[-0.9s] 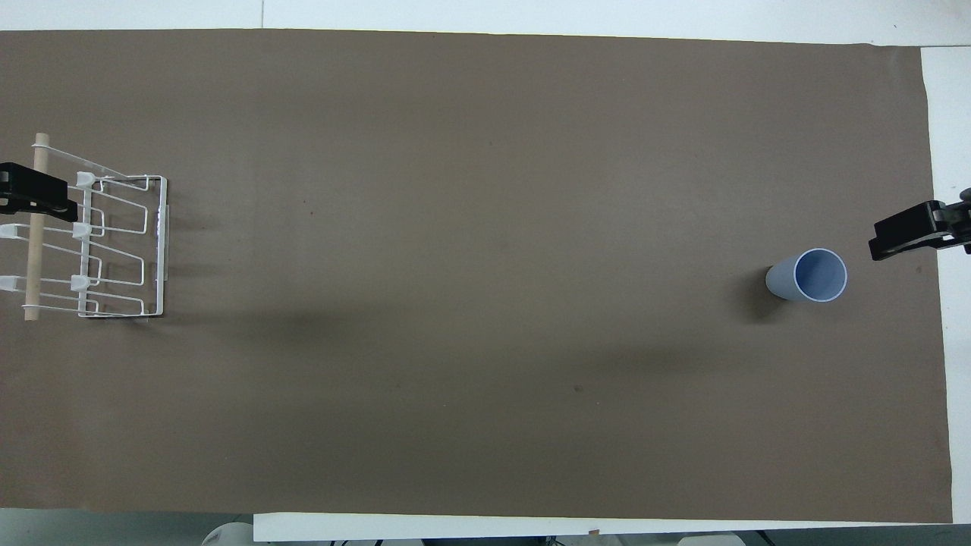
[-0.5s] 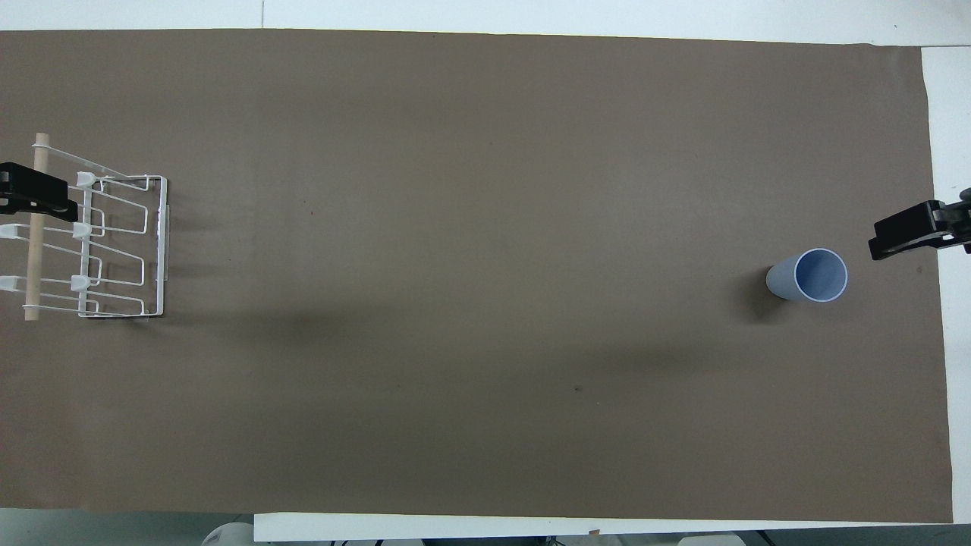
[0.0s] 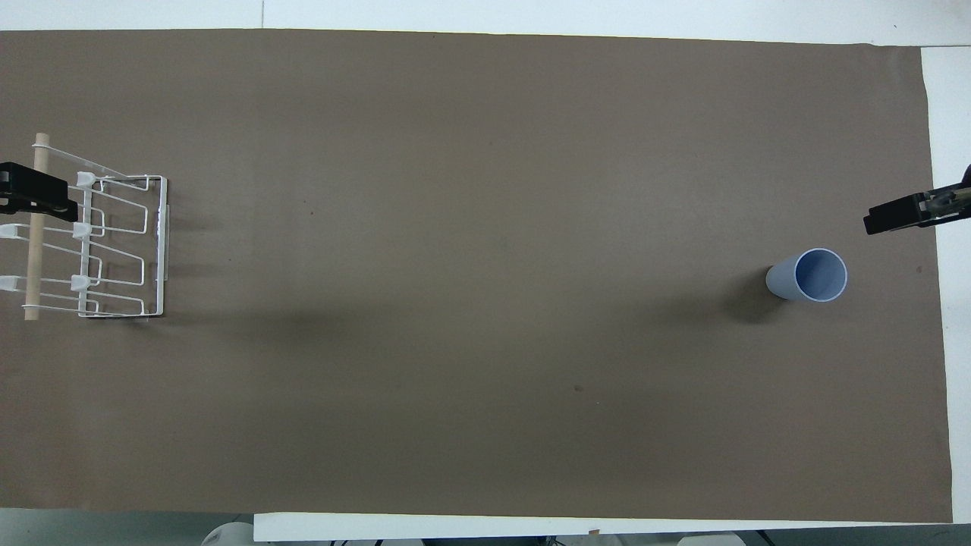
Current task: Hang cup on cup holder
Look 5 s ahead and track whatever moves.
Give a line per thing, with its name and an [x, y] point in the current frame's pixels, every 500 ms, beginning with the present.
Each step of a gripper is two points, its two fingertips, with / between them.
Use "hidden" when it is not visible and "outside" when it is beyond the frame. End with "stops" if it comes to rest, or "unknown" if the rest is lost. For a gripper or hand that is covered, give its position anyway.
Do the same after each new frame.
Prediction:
blue cup: [807, 276] [807, 276] [807, 276] [805, 274] [710, 257] [524, 224] [432, 220] [395, 226] [386, 228] [390, 229] [396, 229]
robot's left gripper: [64, 212]/outside [64, 212]/outside [64, 212]/outside [64, 212]/outside [64, 212]/outside [73, 254]/outside [170, 227]/[102, 275] [254, 194]/[230, 282] [316, 213]/[317, 302] [348, 201]/[354, 286] [373, 204]/[378, 269]
robot's right gripper: [945, 213]/[870, 226] [888, 256]/[830, 269] [861, 260]/[813, 272] [822, 271]/[816, 272] [745, 257]/[743, 258] [532, 235]/[531, 233] [448, 243]/[446, 241] [406, 255]/[405, 252] [410, 255]/[408, 252] stops

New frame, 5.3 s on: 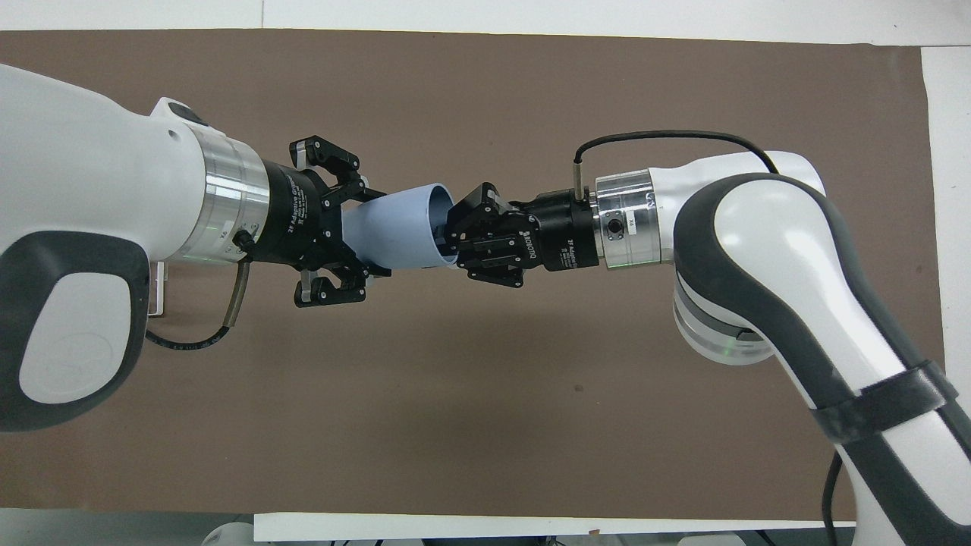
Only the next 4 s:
blue cup: [401, 229] [308, 219] hidden hidden [43, 154] [78, 163] hidden hidden [114, 187]
robot's left gripper: [374, 202]/[378, 267] [284, 192]/[284, 254] [193, 179]/[178, 230] [69, 138]/[45, 189] [43, 137]/[20, 184] [72, 140]/[51, 184] [77, 114]/[50, 171] [45, 107]/outside [1, 132]/outside
robot's right gripper: [419, 257]/[413, 248] [567, 224]/[535, 183] [751, 229]/[684, 221] [929, 240]/[837, 250] [960, 248]/[867, 257] outside/[885, 259] [968, 249]/[879, 252] [966, 251]/[877, 254] outside/[891, 256]

